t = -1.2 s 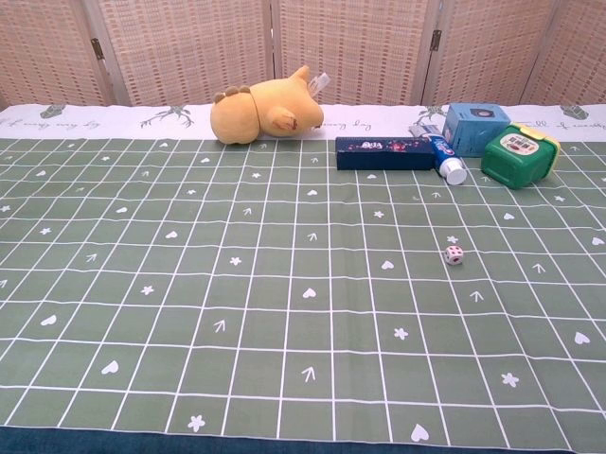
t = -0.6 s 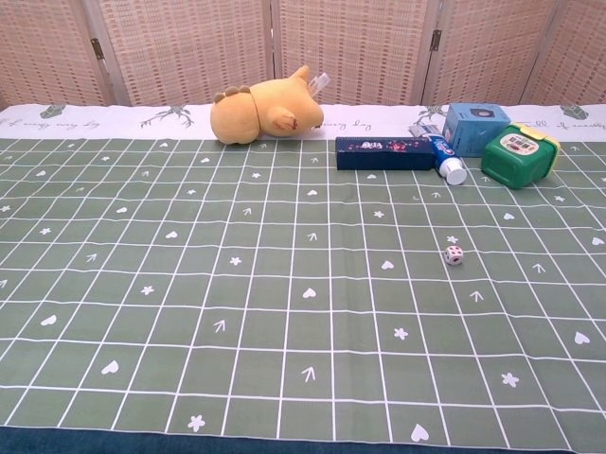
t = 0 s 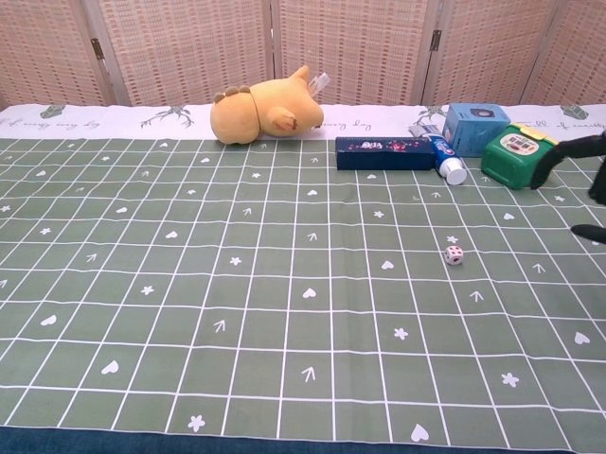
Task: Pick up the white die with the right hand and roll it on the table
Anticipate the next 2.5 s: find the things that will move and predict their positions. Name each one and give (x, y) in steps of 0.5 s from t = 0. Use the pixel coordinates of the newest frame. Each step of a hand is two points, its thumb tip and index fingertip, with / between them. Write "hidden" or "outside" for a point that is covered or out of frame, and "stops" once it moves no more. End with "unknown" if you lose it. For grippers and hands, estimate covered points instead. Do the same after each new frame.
white die: (454, 255) (454, 255) (453, 255) (453, 245) (436, 199) (469, 202)
right robot hand: (573, 229)/(534, 186) (484, 252)/(460, 225) (462, 263)/(447, 244) (455, 251)/(447, 236) (484, 153)/(471, 88) (560, 102)/(537, 7)

